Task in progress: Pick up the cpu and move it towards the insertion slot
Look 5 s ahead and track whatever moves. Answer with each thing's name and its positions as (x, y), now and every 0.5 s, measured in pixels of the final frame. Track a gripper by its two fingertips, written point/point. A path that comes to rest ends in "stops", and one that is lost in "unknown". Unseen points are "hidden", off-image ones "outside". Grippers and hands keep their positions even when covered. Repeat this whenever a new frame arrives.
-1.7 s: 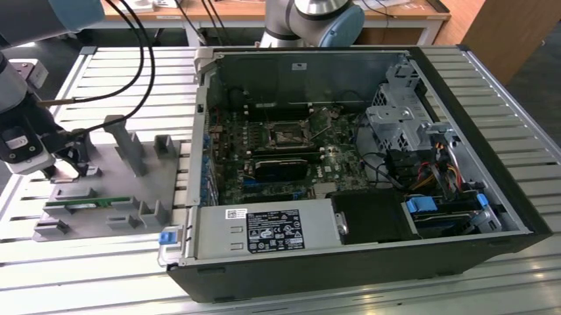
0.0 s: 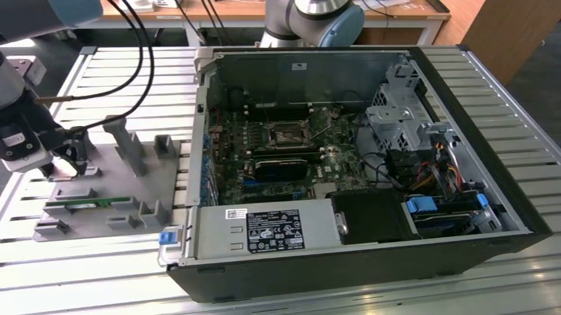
silver CPU chip: (61, 171) (61, 171) (60, 170) (59, 169) (59, 168) (58, 168) (57, 167) (56, 166) stops

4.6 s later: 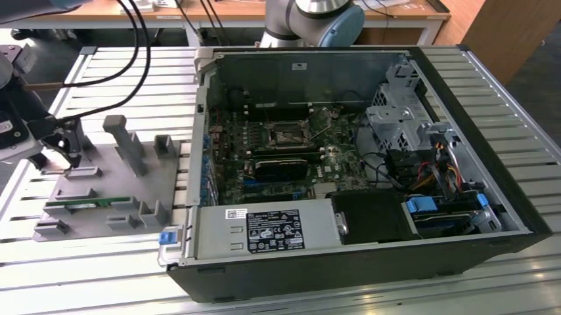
silver CPU chip: (54, 164) (54, 163) (53, 162) (52, 161) (51, 160) (50, 160) (50, 159) (49, 158) stops
robot gripper: (40, 166)/(75, 165) (39, 166)/(75, 164) (38, 165)/(74, 163) (37, 164)/(73, 163) (36, 163)/(72, 162) (35, 162)/(71, 161) (34, 161)/(71, 161) (33, 161)/(70, 160) stops

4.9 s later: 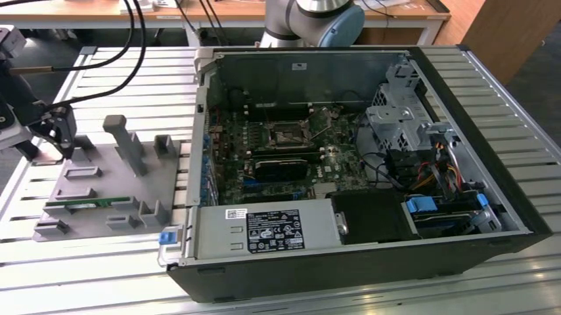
robot gripper: (31, 158)/(67, 157) (30, 158)/(67, 157) (29, 157)/(67, 156) (28, 156)/(66, 155) (28, 155)/(65, 155) (27, 155)/(65, 153) (26, 154)/(64, 152) (25, 153)/(63, 152) stops

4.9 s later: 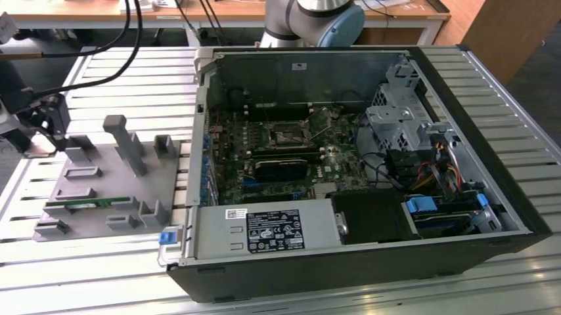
silver CPU chip: (39, 147) (39, 146) (38, 145) (37, 144) (37, 143) (36, 142) (36, 141) (35, 140) stops
robot gripper: (23, 151)/(61, 150) (22, 149)/(61, 148) (21, 148)/(60, 147) (21, 148)/(59, 147) (20, 147)/(58, 146) (19, 146)/(57, 146) (18, 145)/(57, 145) (17, 144)/(56, 144) stops

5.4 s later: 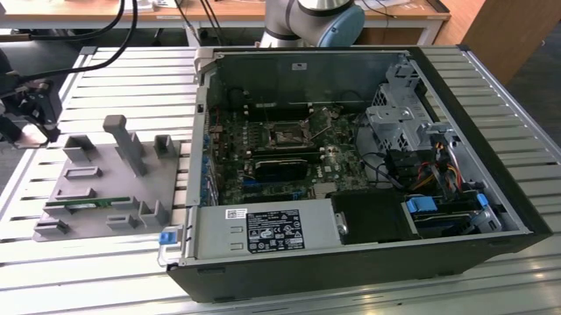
silver CPU chip: (31, 136) (30, 135) (28, 134) (28, 134) (27, 133) (26, 132) (26, 132) (25, 131) stops
robot gripper: (12, 141)/(53, 140) (11, 140)/(52, 139) (10, 139)/(51, 138) (9, 138)/(50, 137) (8, 137)/(50, 136) (7, 137)/(49, 136) (6, 136)/(49, 135) (5, 135)/(48, 134) stops

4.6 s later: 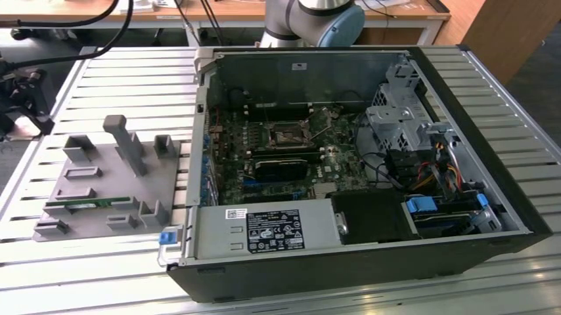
silver CPU chip: (23, 129) (22, 128) (21, 127) (20, 126) (19, 124) (18, 123) (17, 122) (14, 120) (12, 117) (9, 115) (7, 112)
robot gripper: (3, 133)/(46, 132) (2, 132)/(45, 132) (1, 132)/(44, 131) (1, 130)/(44, 130) (0, 129)/(43, 130) (0, 128)/(43, 129) (0, 126)/(42, 127) (0, 124)/(40, 125) (0, 122)/(37, 122) (0, 120)/(35, 120) (0, 116)/(33, 116)

